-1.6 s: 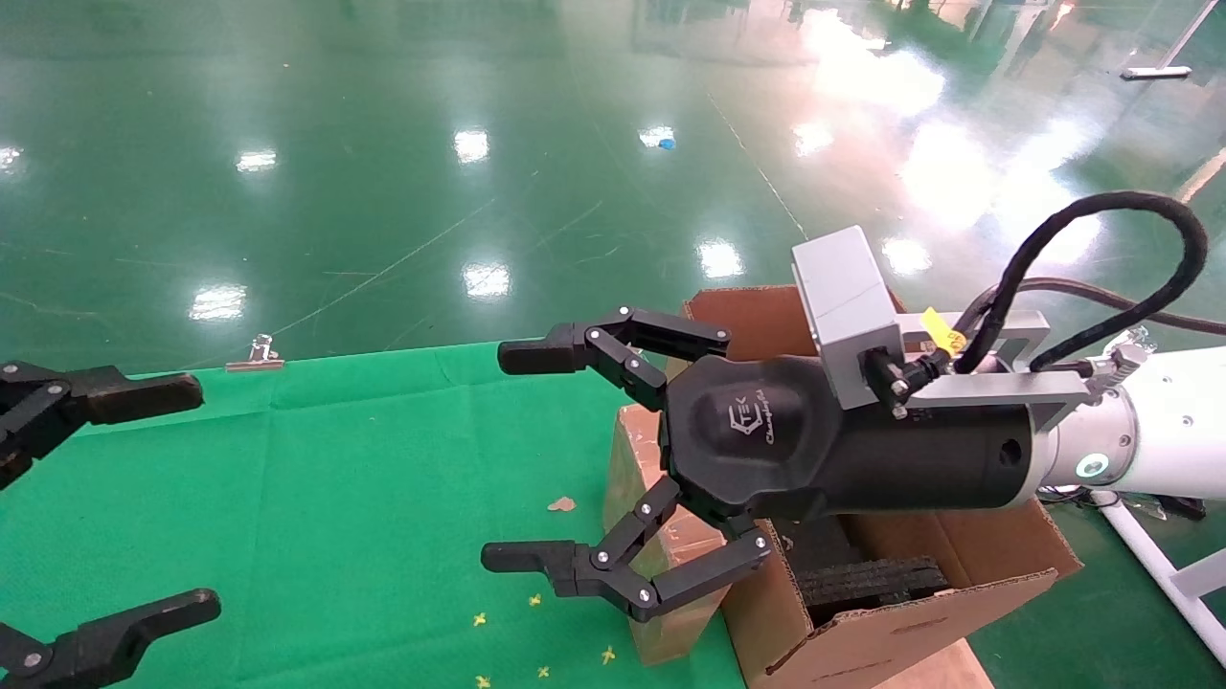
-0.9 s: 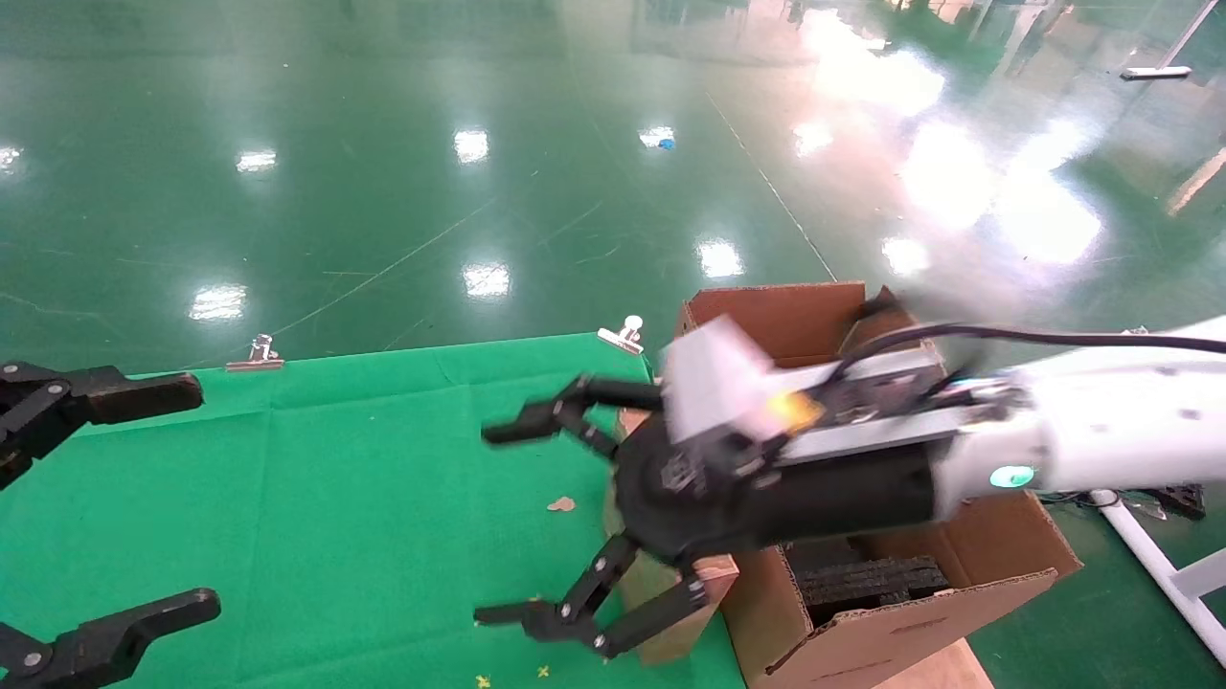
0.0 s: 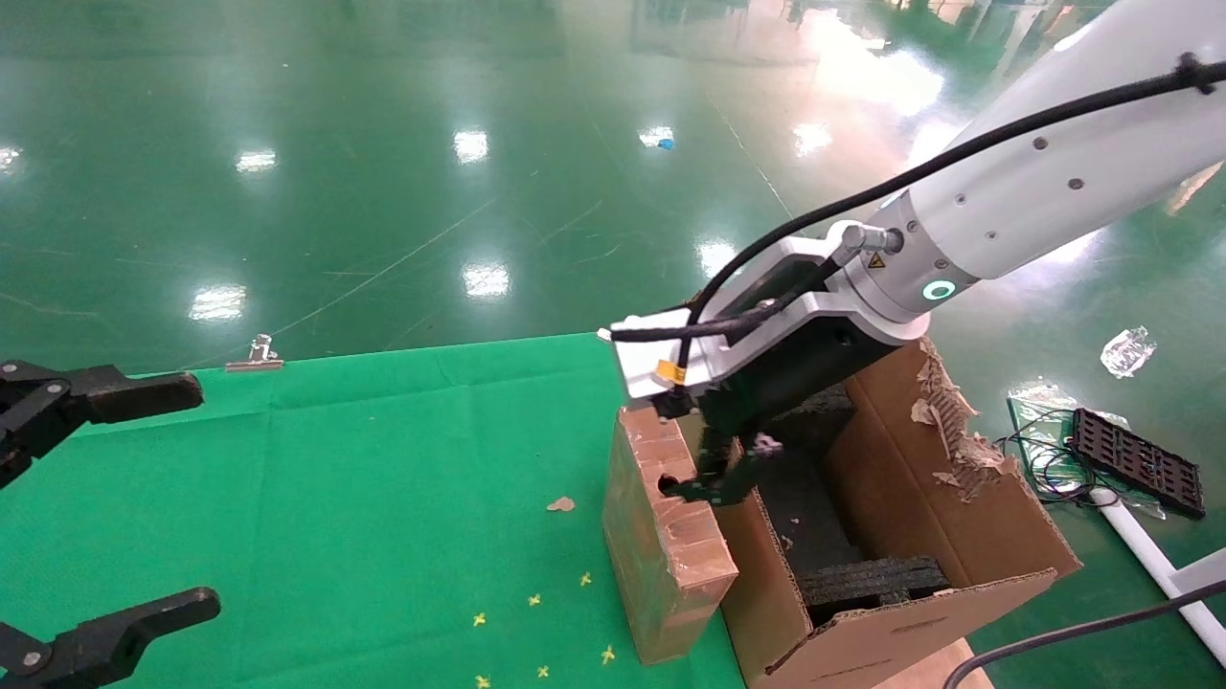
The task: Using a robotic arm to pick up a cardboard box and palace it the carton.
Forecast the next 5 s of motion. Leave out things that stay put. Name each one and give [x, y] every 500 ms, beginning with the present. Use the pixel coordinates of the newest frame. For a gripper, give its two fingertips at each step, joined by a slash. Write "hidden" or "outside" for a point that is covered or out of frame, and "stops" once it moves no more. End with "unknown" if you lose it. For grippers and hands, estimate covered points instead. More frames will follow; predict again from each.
small taped cardboard box: [665, 532] [665, 532] [665, 532] [665, 532] [668, 532] [676, 532] [697, 331] [797, 232] [912, 351] [925, 430] [910, 455]
robot's left gripper: [108, 586]/[104, 397] [108, 586]/[104, 397] [108, 586]/[104, 397] [108, 586]/[104, 397] [109, 586]/[105, 397] [121, 569]/[116, 405] [146, 526]/[141, 431] [155, 489]/[154, 461] [155, 479]/[155, 470] [154, 494]/[152, 456] [141, 536]/[136, 424]
robot's right gripper: [671, 489]/[640, 399] [724, 485]/[697, 399] [667, 474]/[701, 403] [647, 499]/[702, 451] [659, 517]/[710, 469] [675, 528]/[712, 492] [679, 401]/[695, 385] [828, 221]/[842, 214] [925, 339]/[940, 336] [940, 403]/[955, 400] [925, 437]/[939, 434]

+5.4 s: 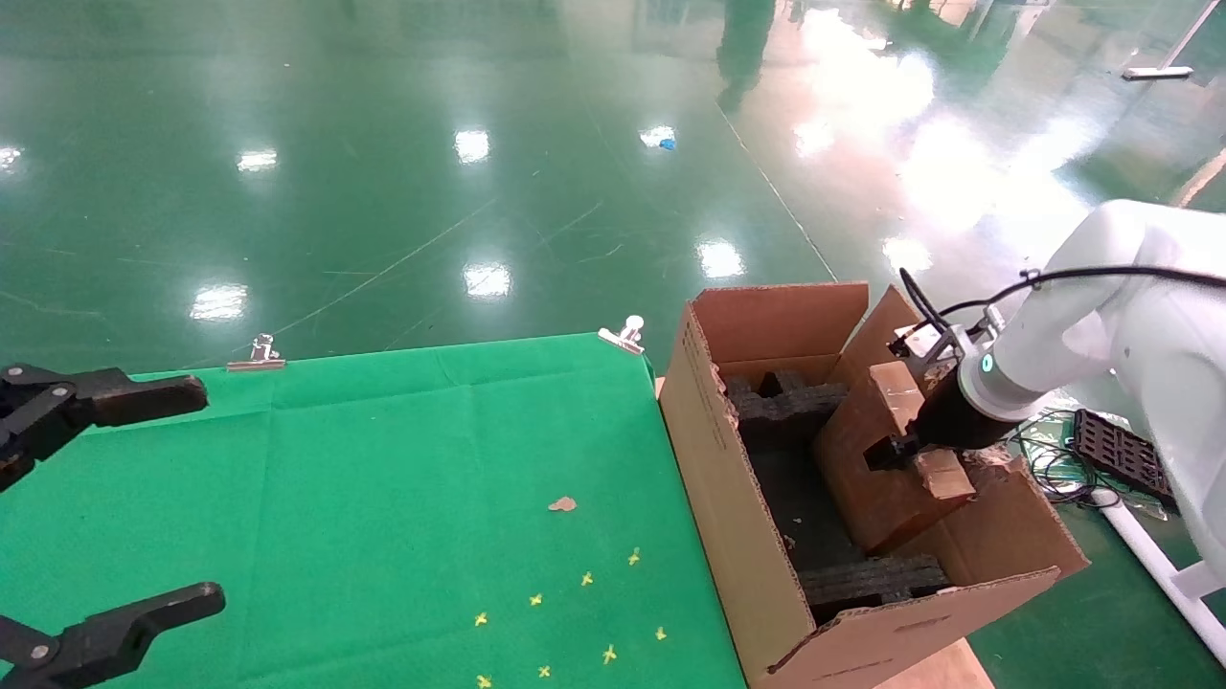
small taped cardboard box: [891, 461] [884, 464] [886, 482] [887, 490] [887, 490] [885, 490] [858, 511] [846, 508] stops
robot's right gripper: [907, 443]/[919, 440] [895, 450]/[906, 447] [892, 454]/[911, 448] [873, 419]/[914, 407] [848, 427]/[904, 410] [844, 428]/[902, 409] [821, 432]/[877, 413] [744, 319]/[792, 294] [656, 289]/[699, 259] [570, 328]/[606, 283] [517, 372]/[546, 297]

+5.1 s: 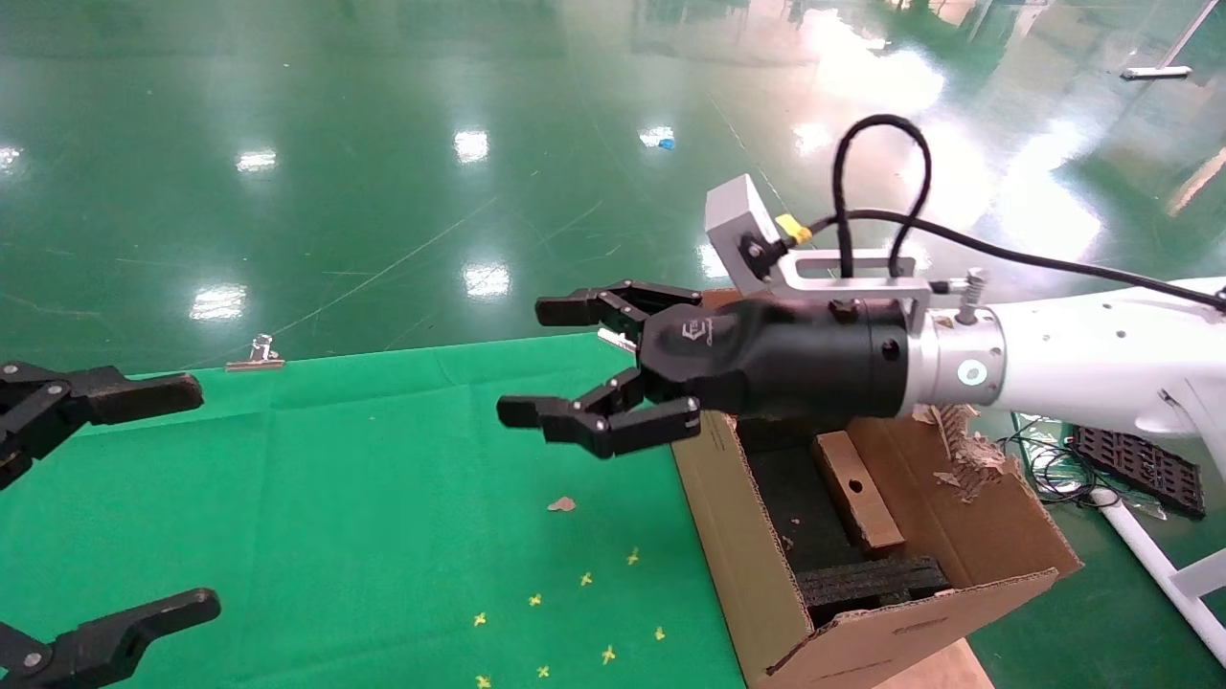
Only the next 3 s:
robot's right gripper: [510, 385]/[538, 301] [498, 487]/[511, 344] [500, 545]/[506, 373] [500, 531]/[508, 366] stops

